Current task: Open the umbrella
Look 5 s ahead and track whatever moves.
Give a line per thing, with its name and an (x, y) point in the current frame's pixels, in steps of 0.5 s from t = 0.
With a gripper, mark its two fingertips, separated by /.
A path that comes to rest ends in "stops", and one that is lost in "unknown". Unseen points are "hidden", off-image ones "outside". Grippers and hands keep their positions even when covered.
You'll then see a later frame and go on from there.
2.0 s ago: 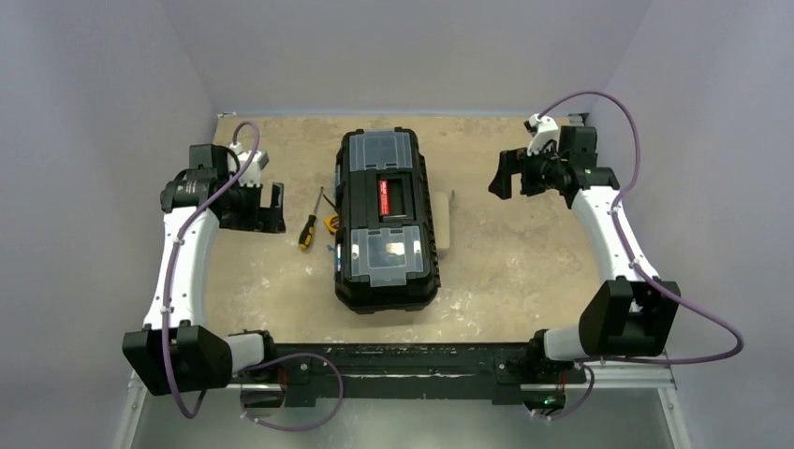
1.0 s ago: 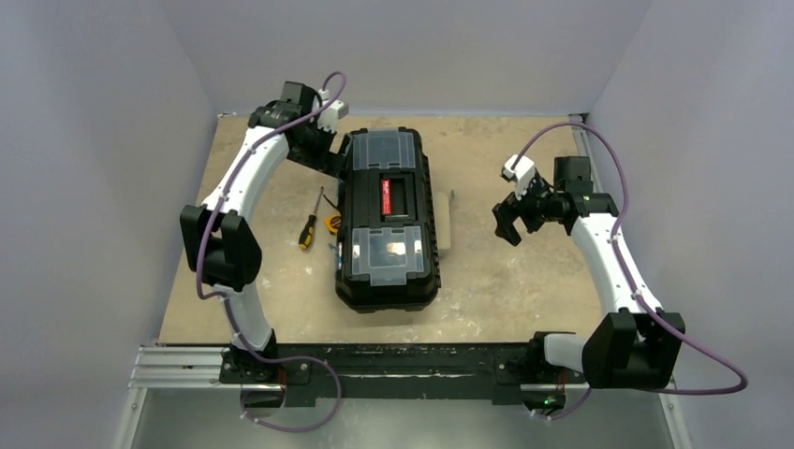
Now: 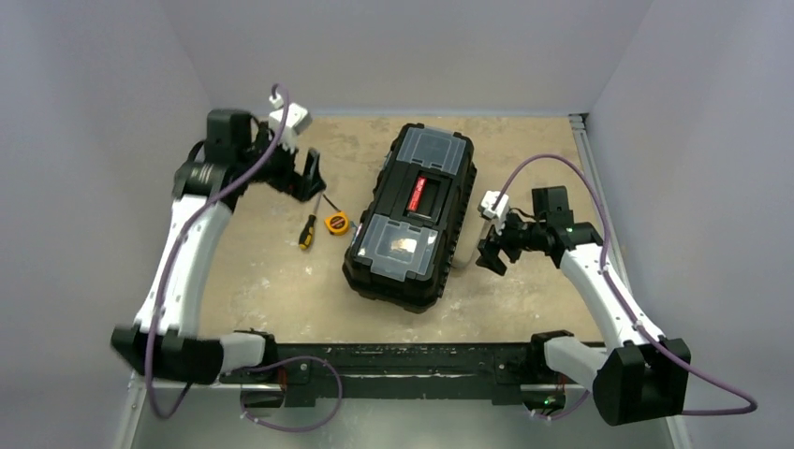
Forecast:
black toolbox: (409, 217) (409, 217) (423, 202) (428, 173) (419, 157) (403, 139) (381, 120) (376, 115) stops
beige umbrella case: (468, 236) (468, 236) (471, 236) (471, 236) (471, 236) (471, 236) (471, 236) (471, 236) (471, 236) (447, 233) (418, 243)
robot's left gripper: (297, 165)/(326, 184) (325, 264)/(345, 283) (346, 247)/(369, 252) (323, 167)/(351, 165) (274, 160)/(309, 162) (256, 171)/(294, 176) (263, 183)/(299, 189) (276, 182)/(307, 198) (269, 176)/(305, 190) (276, 193)/(310, 205) (297, 221)/(325, 225)
robot's right gripper: (476, 262)/(488, 235) (470, 262)/(482, 236) (473, 263)/(487, 237) (464, 247)/(478, 225) (439, 221)/(454, 204) (395, 181)/(414, 166) (370, 171)/(392, 154) (449, 160)/(474, 139) (466, 233)/(496, 231) (427, 231)/(448, 222) (417, 228)/(429, 198)

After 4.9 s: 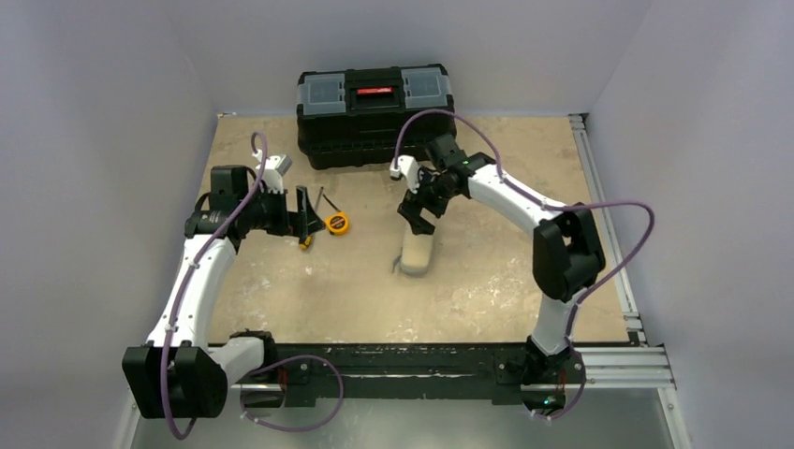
robot's left gripper: (295, 221)/(324, 225) (321, 230)/(340, 234) (320, 233)/(341, 238) (322, 234)/(342, 238) (335, 246)/(347, 246) (351, 254)/(356, 254) (371, 268)/(373, 268) (384, 244)/(386, 244) (391, 247)/(394, 247) (393, 249)/(397, 251) (394, 254)/(397, 255)
robot's right gripper: (414, 233)/(425, 203) (436, 221)/(455, 209) (431, 259)/(445, 251) (426, 267)/(433, 246) (426, 235)/(418, 203) (430, 247)/(421, 226) (434, 257)/(428, 236) stops

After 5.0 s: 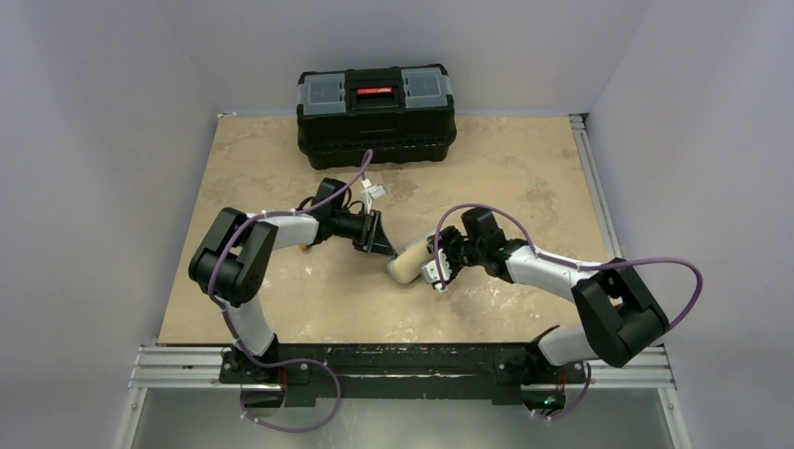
beige umbrella case: (414, 258) (413, 259) (411, 260) (410, 253) (419, 246) (423, 251) (433, 248) (437, 248) stops
robot's left gripper: (394, 254)/(397, 255) (393, 255)/(395, 256) (385, 263)/(388, 264) (381, 273)/(383, 273) (385, 256)/(387, 255) (376, 247)/(381, 261) (389, 262)/(392, 273) (400, 250)/(403, 261) (403, 255)/(403, 256) (412, 272)/(413, 273) (393, 249)/(399, 257)
robot's right gripper: (434, 258)/(427, 241) (434, 258)/(427, 241) (431, 259)/(424, 242) (430, 255)/(425, 237) (434, 251)/(435, 234) (439, 254)/(435, 237) (450, 251)/(446, 234) (451, 252)/(446, 235) (452, 251)/(449, 235) (447, 248)/(448, 233) (447, 248)/(448, 233)

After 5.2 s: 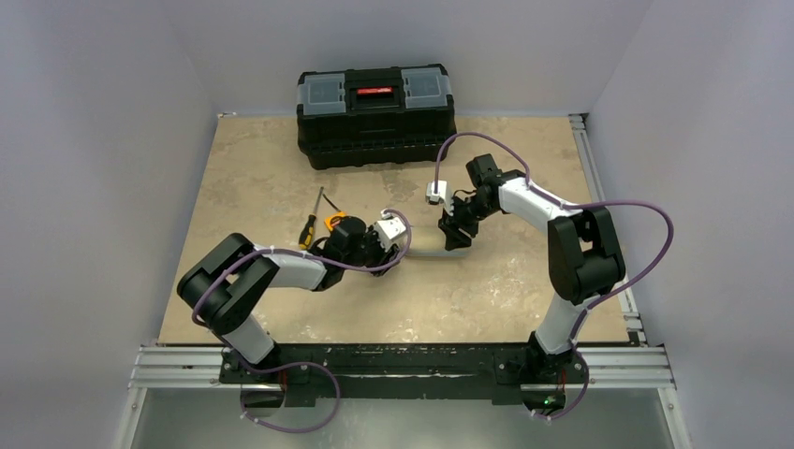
beige umbrella case: (438, 242) (438, 241) (438, 241) (438, 240) (438, 240) (438, 241) (436, 241) (433, 241) (431, 240) (427, 236) (422, 231)
robot's left gripper: (392, 249)/(399, 260) (403, 240)/(408, 250) (400, 251)/(401, 253) (392, 250)/(397, 260) (400, 245)/(404, 254) (409, 255)/(409, 256) (405, 242)/(405, 242) (407, 233)/(408, 234) (407, 236)/(407, 236) (419, 264)/(420, 264) (403, 227)/(404, 227)
robot's right gripper: (447, 248)/(448, 233) (449, 248)/(450, 232) (448, 246)/(450, 231) (448, 247)/(450, 232) (448, 247)/(450, 232) (445, 245)/(449, 232) (439, 245)/(445, 234) (434, 237)/(445, 221) (427, 228)/(434, 225) (429, 229)/(430, 229) (445, 235)/(457, 220)

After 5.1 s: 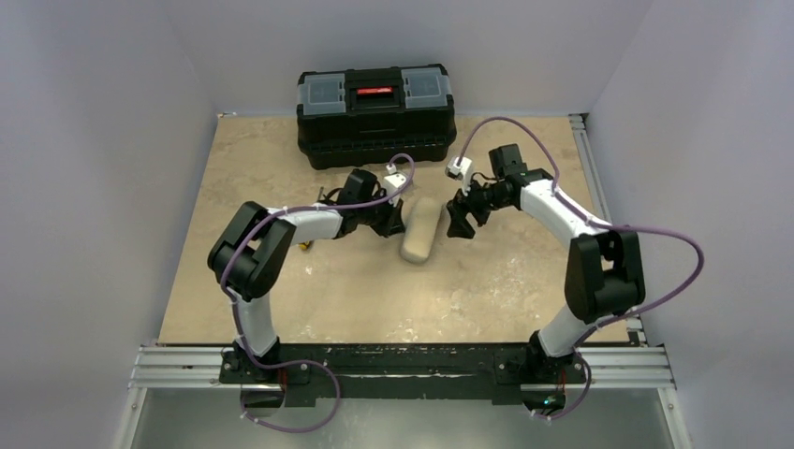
beige umbrella case: (422, 231) (424, 230) (424, 231) (422, 228) (425, 234) (433, 231) (438, 227) stops
robot's left gripper: (405, 229)/(405, 229) (409, 234)/(410, 235) (407, 235)/(408, 236) (409, 233)/(410, 234) (409, 252)/(410, 252) (416, 258)/(417, 259) (405, 230)/(406, 231) (405, 232)/(406, 232) (403, 234)/(404, 235) (411, 244)/(411, 245) (403, 227)/(404, 228)
robot's right gripper: (447, 235)/(458, 214) (448, 239)/(441, 208) (425, 214)/(436, 196) (421, 209)/(432, 204) (425, 207)/(427, 207) (452, 209)/(455, 210) (460, 220)/(478, 202) (444, 236)/(438, 202) (442, 234)/(437, 218) (443, 235)/(445, 221) (428, 231)/(439, 221)

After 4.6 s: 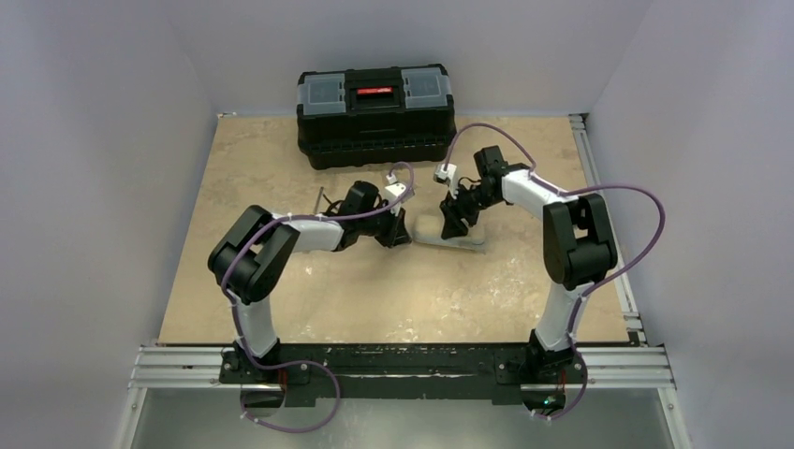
beige umbrella case: (449, 232) (441, 231) (438, 233) (437, 240) (436, 235) (431, 238) (421, 246) stops
robot's left gripper: (411, 240)/(412, 241) (402, 224)/(403, 225) (402, 229)/(403, 229) (415, 249)/(415, 249) (420, 248)/(425, 253) (388, 215)/(401, 228) (377, 212)/(390, 224) (367, 208)/(381, 218) (360, 214)/(375, 220) (362, 220)/(375, 227) (366, 223)/(379, 230)
robot's right gripper: (442, 235)/(447, 223) (426, 231)/(440, 218) (427, 224)/(430, 221) (425, 224)/(428, 223) (425, 219)/(429, 218) (427, 224)/(437, 219) (422, 235)/(428, 231) (389, 238)/(395, 231) (380, 248)/(385, 239) (435, 218)/(438, 217) (412, 238)/(425, 232)

